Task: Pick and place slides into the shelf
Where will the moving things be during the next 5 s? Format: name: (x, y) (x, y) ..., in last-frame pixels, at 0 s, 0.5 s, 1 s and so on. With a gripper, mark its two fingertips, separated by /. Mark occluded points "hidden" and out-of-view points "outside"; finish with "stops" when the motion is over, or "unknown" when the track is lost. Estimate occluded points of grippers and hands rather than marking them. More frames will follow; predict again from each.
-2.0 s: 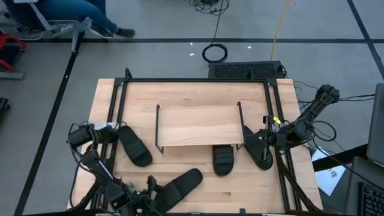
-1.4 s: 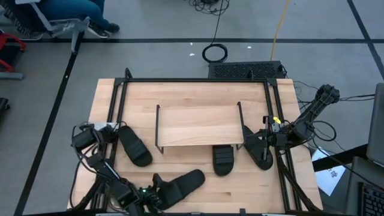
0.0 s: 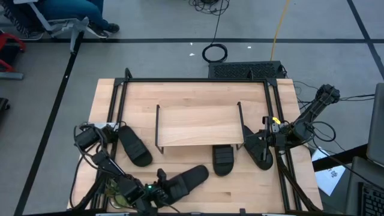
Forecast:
black slide sandal: (182, 185) (182, 181) (183, 171) (185, 161) (187, 152) (190, 152) (192, 153) stops
robot's left gripper: (177, 184)/(177, 184) (174, 180)/(175, 180) (183, 167)/(183, 167) (183, 159)/(183, 159) (183, 147)/(183, 147) (188, 153)/(188, 153) (190, 154)/(191, 157) (190, 153)/(193, 163) (190, 160)/(192, 171) (192, 181)/(192, 181) (193, 181)/(193, 181)

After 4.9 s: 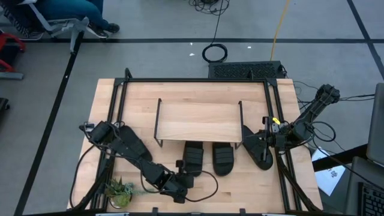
robot's left gripper: (193, 180)/(193, 180) (192, 175)/(192, 175) (185, 177)/(185, 177) (157, 127)/(157, 127) (147, 122)/(147, 122) (143, 121)/(143, 121) (151, 125)/(151, 125) (157, 127)/(157, 127) (161, 130)/(161, 130) (162, 138)/(162, 138) (163, 144)/(163, 144)
robot's right gripper: (246, 137)/(246, 137) (246, 137)/(246, 137) (246, 137)/(246, 137) (247, 126)/(247, 126) (249, 130)/(249, 130) (252, 129)/(252, 129) (252, 131)/(252, 131) (247, 135)/(247, 135) (243, 135)/(243, 135) (243, 139)/(243, 139) (240, 141)/(240, 141)

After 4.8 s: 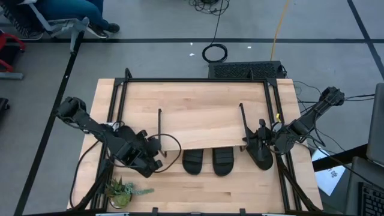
robot's left gripper: (163, 145)/(163, 145) (161, 143)/(161, 143) (160, 143)/(160, 143) (159, 141)/(159, 141) (159, 143)/(159, 143) (159, 143)/(159, 143) (159, 142)/(159, 142) (151, 136)/(151, 136) (145, 131)/(145, 131) stops
robot's right gripper: (242, 139)/(242, 139) (239, 141)/(239, 141) (239, 141)/(239, 141) (240, 138)/(240, 138) (240, 136)/(240, 136) (240, 131)/(240, 131) (241, 130)/(241, 130) (244, 125)/(244, 125) (250, 119)/(250, 119) (271, 106)/(271, 106) (266, 132)/(265, 127)

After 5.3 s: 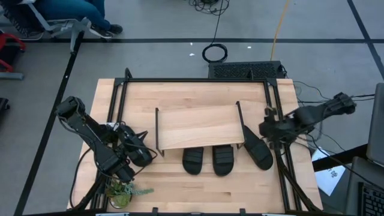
robot's left gripper: (147, 131)/(148, 131) (148, 132)/(148, 133) (148, 133)/(148, 133) (149, 135)/(150, 136) (149, 136)/(150, 136) (149, 136)/(150, 136) (149, 136)/(150, 136) (151, 129)/(152, 129) (157, 127)/(157, 128) (149, 134)/(150, 135) (148, 139)/(149, 140)
robot's right gripper: (261, 135)/(260, 127) (258, 144)/(255, 138) (256, 147)/(254, 141) (256, 147)/(254, 141) (255, 144)/(253, 138) (256, 145)/(254, 139) (257, 144)/(254, 138) (261, 136)/(261, 129) (265, 135)/(264, 129) (270, 142)/(269, 138) (261, 141)/(259, 136)

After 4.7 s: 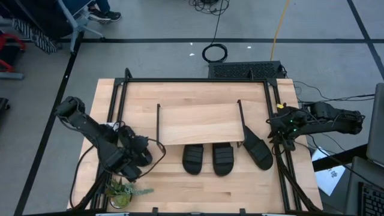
robot's right gripper: (269, 143)/(268, 139) (259, 140)/(257, 136) (258, 139)/(255, 135) (272, 162)/(266, 158) (251, 189)/(248, 186) (249, 174)/(249, 174) (246, 170)/(246, 170) (251, 171)/(251, 171) (263, 172)/(263, 172) (270, 162)/(270, 162) (264, 161)/(264, 158)

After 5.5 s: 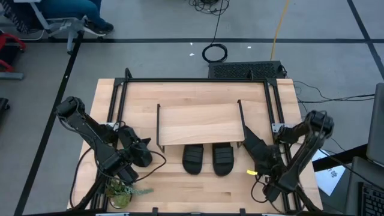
black slide sandal: (222, 153) (222, 153) (222, 153) (222, 153) (222, 153) (222, 153) (222, 153) (215, 155) (210, 156) stops
black slide sandal: (256, 148) (256, 147) (256, 147) (256, 147) (256, 148) (253, 154) (254, 175) (250, 180) (243, 189) (229, 190) (220, 185)
wooden shelf with black frame: (200, 124) (200, 124) (200, 124) (200, 124) (200, 124) (200, 124) (197, 127) (191, 130) (187, 131) stops
robot's right gripper: (265, 160)/(265, 152) (259, 155)/(260, 149) (257, 152)/(260, 146) (257, 149)/(258, 149) (263, 151)/(263, 151) (258, 157)/(258, 157) (258, 176)/(258, 176) (255, 179)/(255, 179) (258, 190)/(258, 190) (241, 187)/(241, 187) (232, 177)/(232, 177)

